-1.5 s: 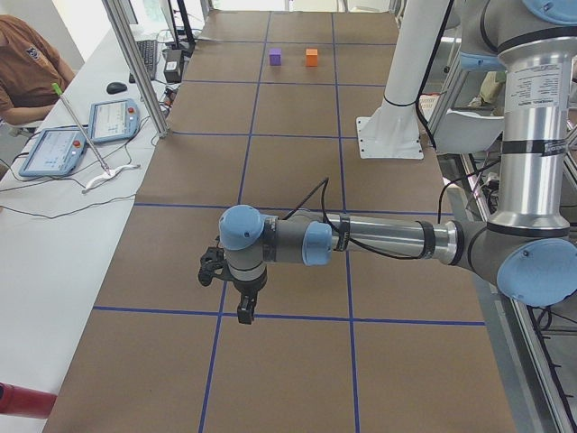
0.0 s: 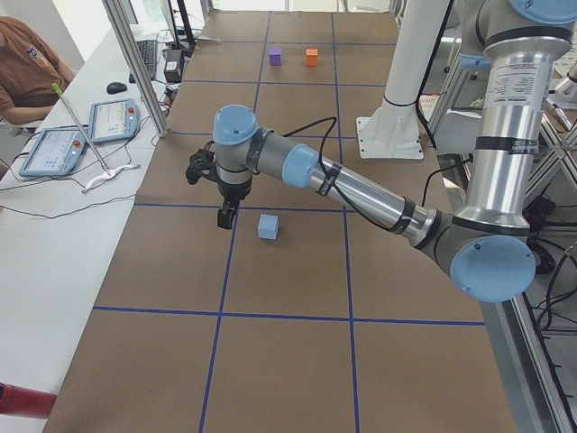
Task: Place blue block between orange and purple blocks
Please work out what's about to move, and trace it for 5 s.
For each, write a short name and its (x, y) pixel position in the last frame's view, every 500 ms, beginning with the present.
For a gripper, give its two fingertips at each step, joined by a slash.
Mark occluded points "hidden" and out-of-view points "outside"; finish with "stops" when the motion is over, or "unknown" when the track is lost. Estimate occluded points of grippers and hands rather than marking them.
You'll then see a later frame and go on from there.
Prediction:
blue block: (268, 226) (268, 226) (268, 226) (268, 226) (268, 226) (268, 226) (268, 226) (270, 219) (273, 207) (269, 170) (263, 129)
robot's left gripper: (229, 229)/(241, 203) (243, 204)/(251, 181) (256, 208)/(260, 188) (259, 218)/(264, 199) (257, 225)/(262, 206) (259, 231)/(264, 211) (264, 234)/(269, 215) (270, 236)/(275, 219) (279, 218)/(281, 205) (269, 172)/(270, 159) (268, 137)/(269, 127)

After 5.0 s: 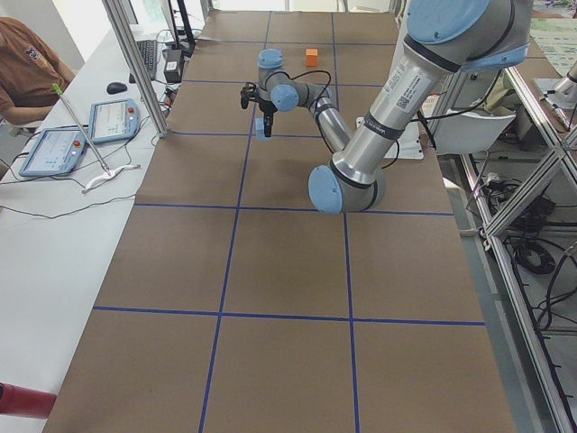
robot's left gripper: (268, 137)/(269, 127) (269, 127)/(271, 119) (273, 131)/(274, 123) (273, 135)/(275, 127) (272, 136)/(275, 124) (259, 123)/(262, 109) (251, 133)/(257, 119) (248, 157)/(257, 142) (245, 178)/(255, 164) (239, 196)/(251, 180) (237, 199)/(249, 183)
robot's right gripper: outside outside outside outside outside outside outside (257, 30)/(259, 22) (264, 69)/(264, 58) (265, 99)/(263, 87) (265, 122)/(263, 109)

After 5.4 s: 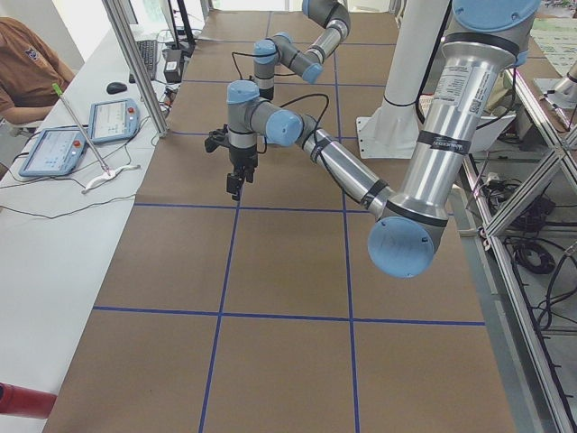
blue block: hidden hidden hidden hidden hidden hidden hidden (274, 57) (279, 53) (286, 45) (288, 45)
robot's right gripper: (266, 129)/(265, 115) (269, 133)/(268, 119) (273, 136)/(271, 123) (273, 138)/(271, 125) (271, 140)/(270, 127) (269, 135)/(269, 127) (267, 102)/(268, 94) (271, 67)/(271, 59) (278, 50)/(278, 42) (286, 46)/(286, 40) (291, 45)/(291, 40)

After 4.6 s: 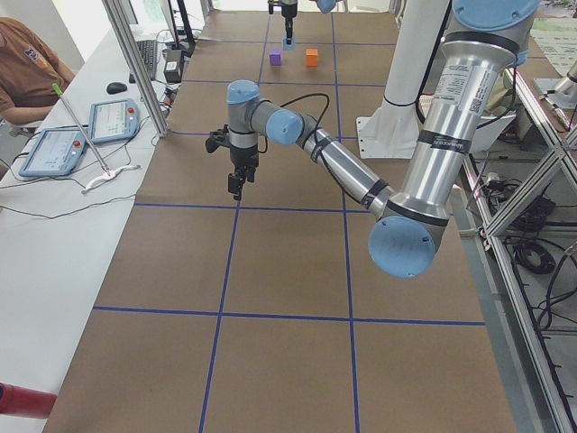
blue block: (288, 43) (288, 46) (288, 49) (289, 52) (294, 57) stops
robot's left gripper: (238, 200)/(250, 183) (238, 200)/(251, 183) (238, 199)/(251, 183) (238, 199)/(251, 183) (238, 199)/(251, 183) (238, 198)/(251, 182) (239, 198)/(251, 181) (240, 198)/(252, 181) (240, 198)/(252, 182) (239, 201)/(252, 184) (232, 233)/(246, 211)
robot's right gripper: (289, 45)/(288, 39) (291, 46)/(290, 41) (290, 49)/(289, 44) (289, 52)/(289, 47) (294, 58)/(293, 53) (296, 59)/(295, 54) (296, 60)/(295, 54) (295, 60)/(294, 54) (292, 53)/(291, 45) (288, 31)/(287, 24) (294, 10)/(292, 3)

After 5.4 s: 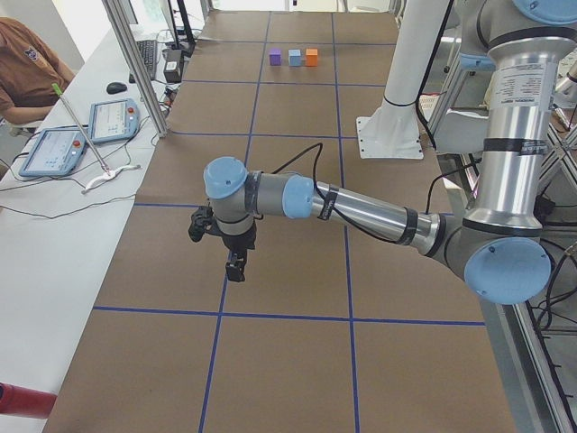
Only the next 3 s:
robot's left gripper: (240, 277)/(250, 249) (251, 313)/(260, 281) (254, 319)/(262, 287) stops

